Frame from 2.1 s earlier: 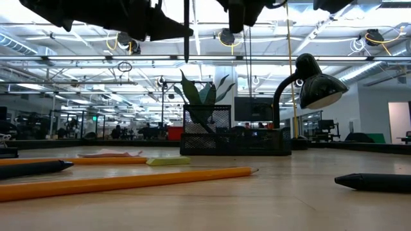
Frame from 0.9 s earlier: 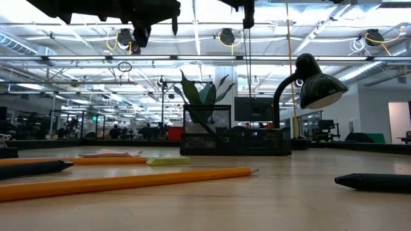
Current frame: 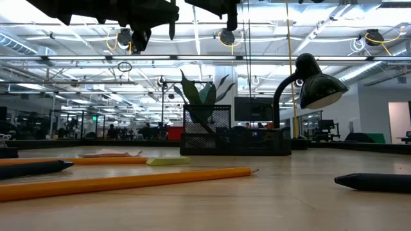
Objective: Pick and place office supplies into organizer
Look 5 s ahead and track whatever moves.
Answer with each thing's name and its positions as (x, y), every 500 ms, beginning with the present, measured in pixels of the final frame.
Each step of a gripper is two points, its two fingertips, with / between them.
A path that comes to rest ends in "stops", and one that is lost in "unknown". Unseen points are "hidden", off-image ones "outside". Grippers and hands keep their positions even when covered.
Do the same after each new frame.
black pen: (173, 10) (173, 10) (173, 11) (173, 14) (175, 19) (180, 39) (195, 63) (209, 87) (214, 110) (207, 128) (207, 128)
robot's left gripper: (178, 12)/(178, 10) (178, 13)/(178, 10) (178, 14)/(178, 11) (178, 17)/(178, 14) (179, 33)/(179, 25) (167, 72)/(170, 58) (164, 74)/(166, 57) (171, 37)/(170, 13) stops
robot's right gripper: outside/(185, 3) outside/(178, 15) outside/(174, 12) outside/(171, 1) (173, 6)/(174, 8) (177, 21)/(178, 23) (192, 48)/(192, 49) (208, 78)/(210, 79) (210, 82)/(212, 84) (205, 54)/(207, 57) (201, 28)/(202, 34)

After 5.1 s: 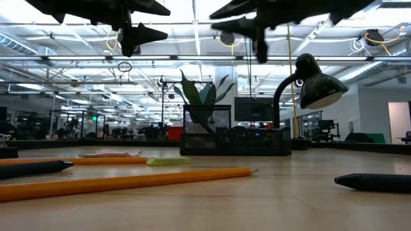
black pen: (392, 183) (392, 183) (392, 183) (392, 183) (392, 183) (392, 183) (392, 183) (392, 183) (392, 184) (386, 183) (360, 176)
robot's left gripper: (169, 35)/(170, 12) (170, 32)/(173, 7) (164, 46)/(168, 23) (162, 50)/(164, 27) stops
robot's right gripper: (209, 22)/(210, 28) outside/(346, 11) outside outside outside outside outside outside outside outside outside

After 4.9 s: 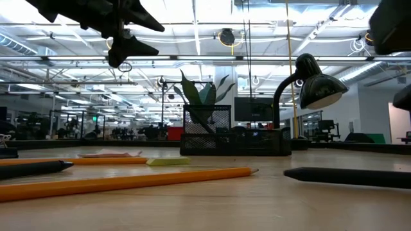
black pen: (366, 178) (334, 171) (333, 175) (331, 174) (321, 171) (298, 164) (260, 130) (237, 77) (235, 77) (220, 149) (213, 158)
robot's left gripper: (160, 51)/(164, 28) (159, 49)/(162, 26) (159, 49)/(161, 25) (156, 55)/(158, 32) (155, 55)/(159, 32) (155, 57)/(159, 34) (155, 56)/(157, 34) (153, 61)/(157, 40) (153, 44)/(160, 23) (140, 30)/(145, 10) (145, 25)/(148, 3)
robot's right gripper: outside (410, 198)/(407, 197) outside/(399, 201) (385, 199)/(362, 187) (384, 217)/(362, 205) (336, 202)/(335, 201) (289, 148)/(289, 149) (246, 83)/(247, 85) (252, 62)/(253, 63) (248, 62)/(248, 62) (259, 50)/(259, 51)

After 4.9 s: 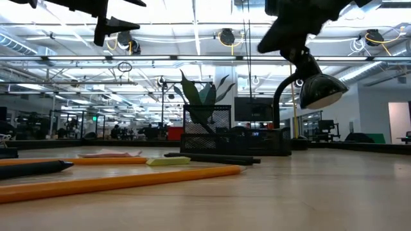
black pen: (213, 158) (213, 158) (213, 158) (213, 158) (213, 158) (217, 157) (220, 157) (220, 157) (218, 157) (215, 158) (221, 157)
robot's left gripper: (143, 26)/(146, 4) (167, 50)/(170, 30) (201, 55)/(201, 46) (232, 103)/(231, 101) (223, 139)/(215, 146) (217, 154)/(206, 161) (221, 145)/(212, 152) (227, 144)/(220, 150) (230, 156)/(221, 162) (224, 161)/(221, 163) (226, 163)/(225, 164)
robot's right gripper: (256, 53)/(256, 54) (302, 93)/(302, 93) (379, 141)/(379, 142) (404, 142)/(404, 142) (388, 139)/(388, 140) (379, 130)/(379, 131) (356, 117)/(356, 118) (351, 117)/(351, 118) (351, 117)/(351, 118) (342, 115)/(342, 116) (340, 115)/(340, 116)

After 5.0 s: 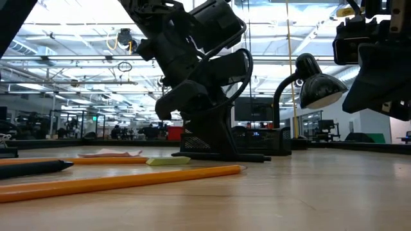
black pen: (221, 157) (223, 151) (228, 142) (239, 125) (248, 93) (248, 80) (249, 73) (249, 73) (250, 73) (249, 73) (290, 77)
robot's left gripper: (226, 163)/(225, 164) (235, 150)/(235, 150) (238, 142)/(238, 142) (247, 125)/(247, 125) (256, 87)/(256, 86) (260, 72)/(261, 71) (264, 64)/(265, 63) (261, 68)/(262, 67) (264, 65)/(264, 64) (264, 64)/(264, 63) (267, 61)/(267, 61)
robot's right gripper: (340, 115)/(340, 116) (335, 114)/(335, 115) (326, 111)/(326, 112) (314, 105)/(315, 107) (300, 96)/(305, 109) (274, 95)/(285, 114) (260, 74)/(269, 95) (263, 56)/(269, 78) (266, 59)/(270, 77) (265, 61)/(267, 70) (257, 56)/(258, 60)

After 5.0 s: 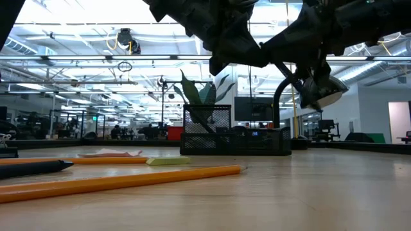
black pen: (290, 77) (288, 72) (278, 73) (268, 74) (249, 70) (233, 69) (221, 81) (211, 113) (209, 128) stops
robot's left gripper: (267, 61)/(267, 61) (265, 59)/(265, 59) (247, 79)/(247, 78) (223, 44)/(223, 44) (168, 25)/(168, 22) (149, 17)/(149, 16) (149, 17)/(150, 14) (149, 14)/(150, 13) (149, 16)/(150, 12) (149, 20)/(149, 17) (149, 28)/(149, 25)
robot's right gripper: (257, 56)/(258, 60) (254, 52)/(255, 55) (253, 53)/(254, 56) (247, 56)/(248, 59) (236, 50)/(236, 51) (226, 46)/(227, 47) (213, 59)/(214, 59) (203, 82)/(205, 83) (202, 60)/(208, 67) (212, 28)/(216, 40) (283, 12)/(283, 41)

